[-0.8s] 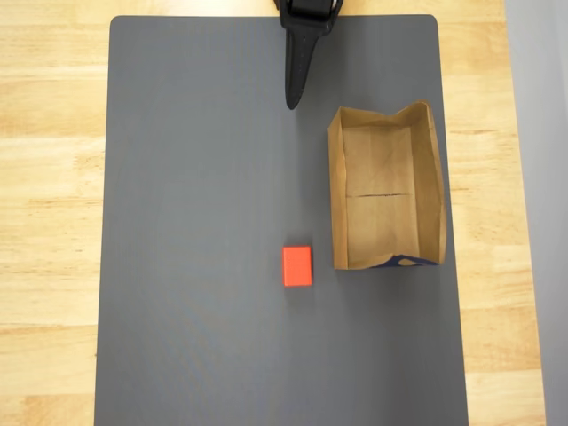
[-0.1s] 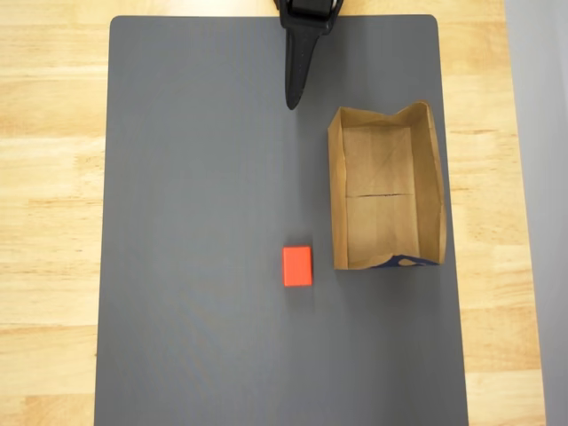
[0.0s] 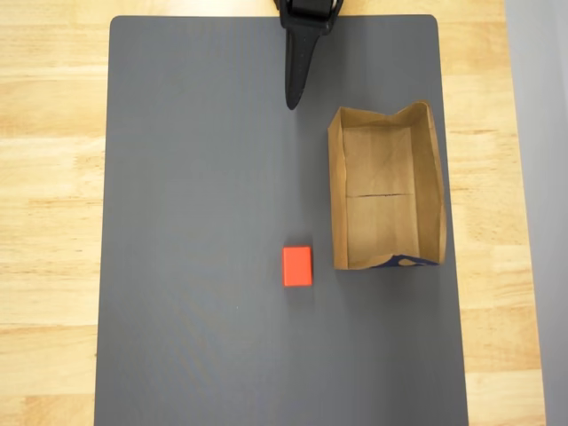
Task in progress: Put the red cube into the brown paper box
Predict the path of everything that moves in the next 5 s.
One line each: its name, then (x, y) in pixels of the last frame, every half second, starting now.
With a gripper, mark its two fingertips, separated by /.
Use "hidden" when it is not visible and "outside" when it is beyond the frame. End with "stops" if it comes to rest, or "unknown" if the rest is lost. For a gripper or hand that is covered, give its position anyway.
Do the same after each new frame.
black robot gripper: (290, 106)/(292, 108) (290, 106)/(292, 108) (290, 106)/(292, 108) (290, 106)/(292, 108) (291, 105)/(293, 108) (292, 104)/(296, 113) (288, 98)/(299, 140) (265, 189)/(262, 249) (274, 231)/(271, 302) (295, 246)/(296, 319) (294, 247)/(297, 302)

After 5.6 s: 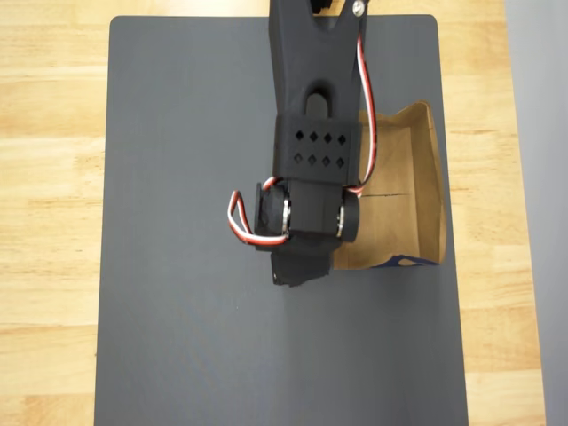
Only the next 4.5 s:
red cube: hidden (281, 270) (361, 207) (379, 174) (405, 222) stops
black robot gripper: (294, 248)/(297, 280) (280, 251)/(280, 296) (346, 189)/(376, 233) (364, 162)/(395, 196) (367, 164)/(412, 201) (336, 153)/(351, 166) (310, 122)/(311, 125) (299, 103)/(301, 105) stops

